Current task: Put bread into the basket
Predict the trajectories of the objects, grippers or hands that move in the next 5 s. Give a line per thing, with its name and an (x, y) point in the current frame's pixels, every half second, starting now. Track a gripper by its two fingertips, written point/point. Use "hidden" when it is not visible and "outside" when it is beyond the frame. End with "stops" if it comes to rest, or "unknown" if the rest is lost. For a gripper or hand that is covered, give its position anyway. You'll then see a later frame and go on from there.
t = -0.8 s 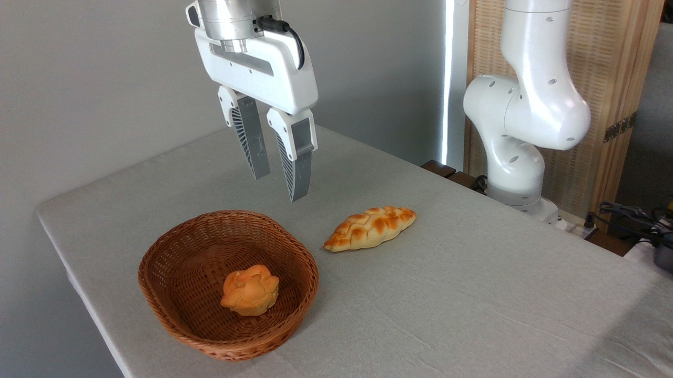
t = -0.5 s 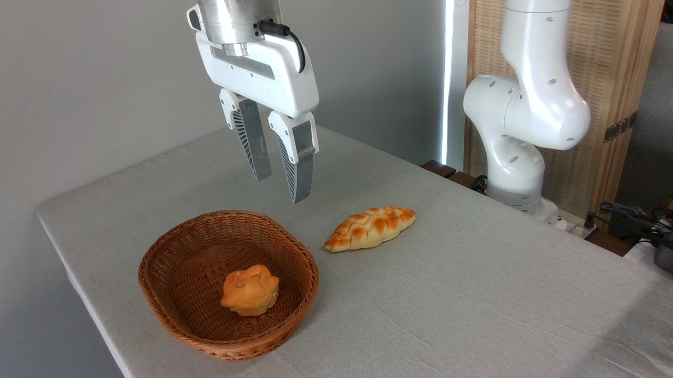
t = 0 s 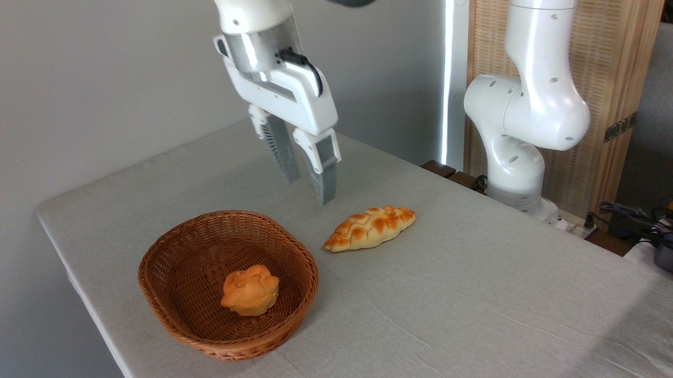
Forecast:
long braided bread: (370, 228) (370, 228) (370, 228) (370, 228) (371, 225) (321, 199) (277, 211) (237, 233) (214, 249) (217, 259) (219, 268)
robot gripper: (296, 181)/(328, 203) (331, 209)/(361, 232) (349, 224)/(374, 245) (354, 229)/(372, 243) (355, 226)/(371, 238) (307, 199)/(320, 210) (265, 209)/(277, 222) (227, 229)/(238, 245) (211, 232)/(225, 250) (229, 208)/(249, 229) (247, 184)/(273, 208)

